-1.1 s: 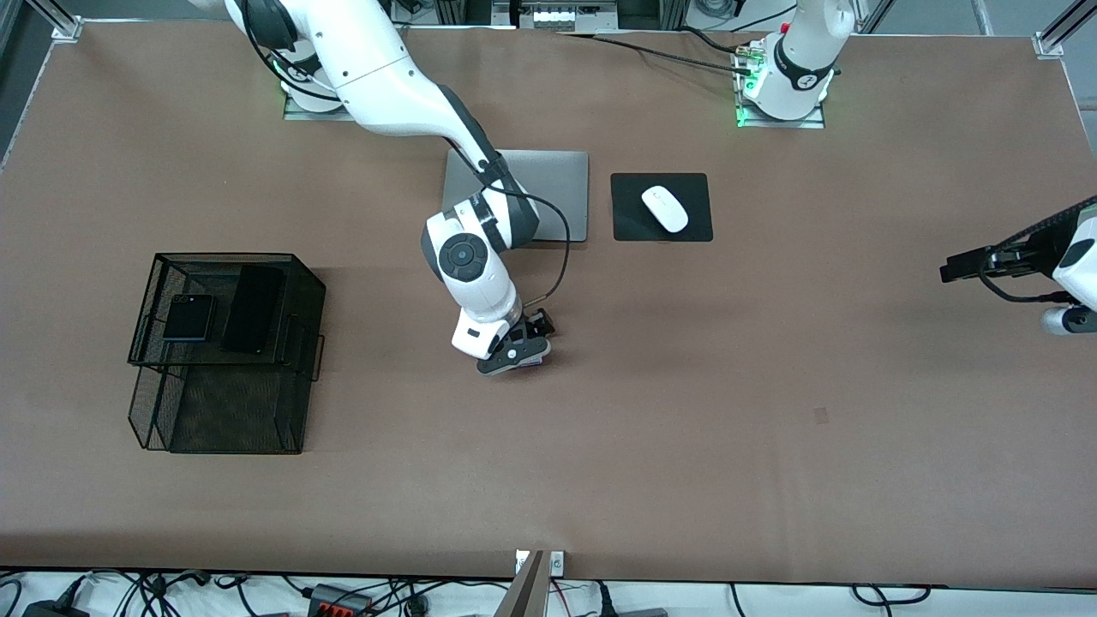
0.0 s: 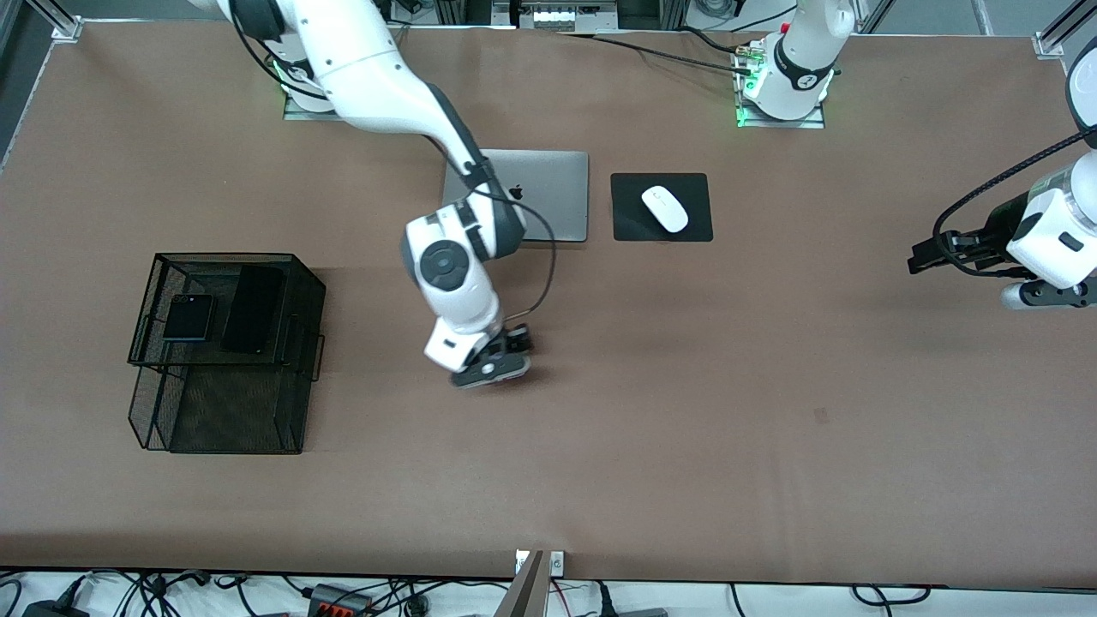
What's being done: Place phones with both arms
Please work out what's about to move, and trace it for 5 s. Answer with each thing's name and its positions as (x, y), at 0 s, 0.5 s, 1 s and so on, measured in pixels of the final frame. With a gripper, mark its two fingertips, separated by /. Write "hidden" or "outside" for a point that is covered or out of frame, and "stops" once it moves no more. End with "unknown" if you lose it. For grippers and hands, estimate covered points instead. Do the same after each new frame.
lavender folded flip phone: (513, 358) (403, 379) (313, 394) (230, 408) (217, 410) (225, 405) stops
robot's right gripper: (476, 370)/(514, 359) (368, 380)/(412, 378) (253, 382)/(302, 381) (181, 405)/(229, 401) (196, 415)/(241, 410) (194, 412)/(245, 407) (187, 404)/(241, 394) (192, 347)/(247, 346) (151, 322)/(212, 324) (109, 309)/(174, 309) (83, 291)/(148, 290)

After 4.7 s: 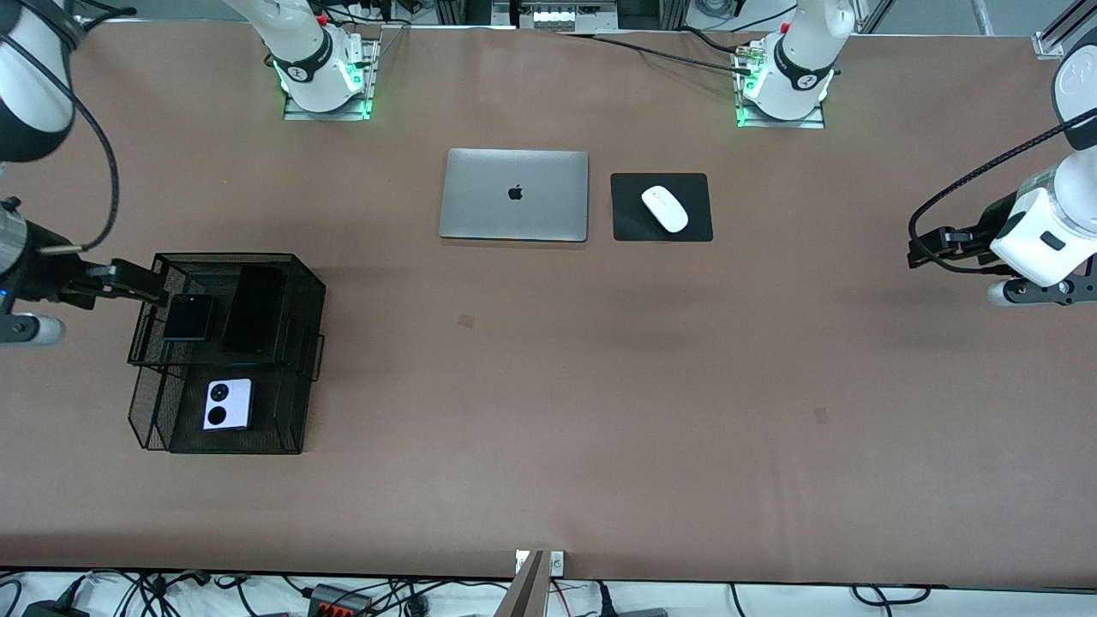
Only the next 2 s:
robot's right gripper: (95, 302)/(161, 300) (76, 287)/(142, 287) (86, 265)/(150, 265) (88, 241)/(153, 241) (88, 232)/(153, 232)

